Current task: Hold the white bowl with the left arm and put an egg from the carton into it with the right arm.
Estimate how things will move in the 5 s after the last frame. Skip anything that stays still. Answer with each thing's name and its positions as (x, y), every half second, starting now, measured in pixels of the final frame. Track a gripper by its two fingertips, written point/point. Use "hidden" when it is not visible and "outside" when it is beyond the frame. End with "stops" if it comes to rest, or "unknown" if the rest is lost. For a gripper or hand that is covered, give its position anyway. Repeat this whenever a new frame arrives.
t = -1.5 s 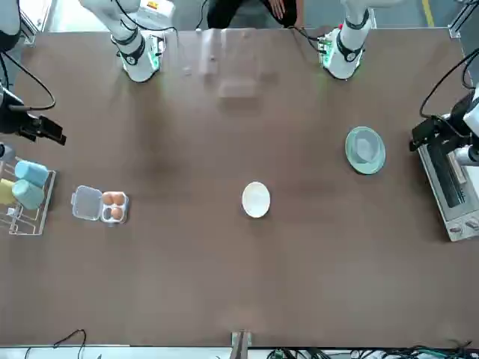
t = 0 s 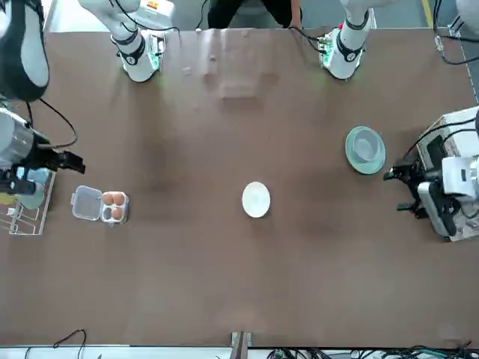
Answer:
left gripper: (83, 174)/(85, 168) (99, 192)/(101, 186) (115, 211)/(116, 204) (122, 216)/(123, 210) (122, 214)/(122, 207) (119, 216)/(120, 208) (121, 214)/(121, 206) stops
right gripper: (397, 209)/(383, 178) (364, 215)/(355, 184) (332, 221)/(326, 190) (304, 221)/(302, 191) (295, 222)/(294, 192) (292, 226)/(292, 196) (282, 227)/(284, 197) (273, 225)/(275, 197) (270, 223)/(271, 195) (268, 220)/(270, 193) (265, 219)/(267, 191)

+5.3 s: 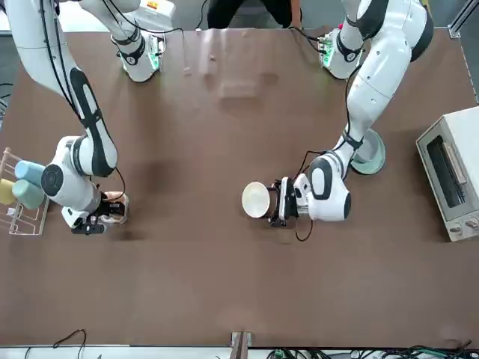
brown egg: (117, 213) (117, 213) (117, 213) (117, 213) (134, 214) (157, 214) (201, 208) (238, 196) (248, 202) stops
left gripper: (123, 216)/(124, 207) (122, 216)/(123, 207) (121, 217)/(122, 209) (121, 218)/(122, 209) (139, 219)/(140, 210) (161, 219)/(163, 211) (204, 212)/(207, 205) (239, 200)/(244, 194) (246, 199)/(252, 193) (239, 202)/(247, 197) (215, 215)/(221, 208)

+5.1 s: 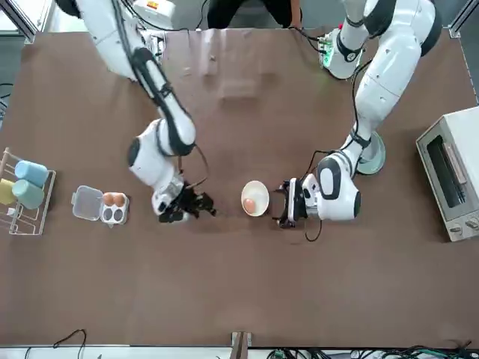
left gripper: (210, 218)/(216, 210) (162, 205)/(165, 197) (121, 188)/(123, 181) (98, 178)/(101, 171) (76, 168)/(79, 161) (67, 165)/(70, 157) (67, 164)/(70, 156) (67, 163)/(70, 156) (71, 163)/(74, 156) (76, 163)/(79, 155) (76, 163)/(79, 156)
right gripper: (272, 218)/(274, 191) (311, 229)/(313, 200) (355, 230)/(355, 199) (363, 209)/(363, 187) (372, 188)/(372, 175) (375, 177)/(376, 167) (376, 176)/(377, 165) (379, 164)/(379, 153) (389, 158)/(389, 147) (393, 156)/(393, 144) (391, 159)/(391, 148)

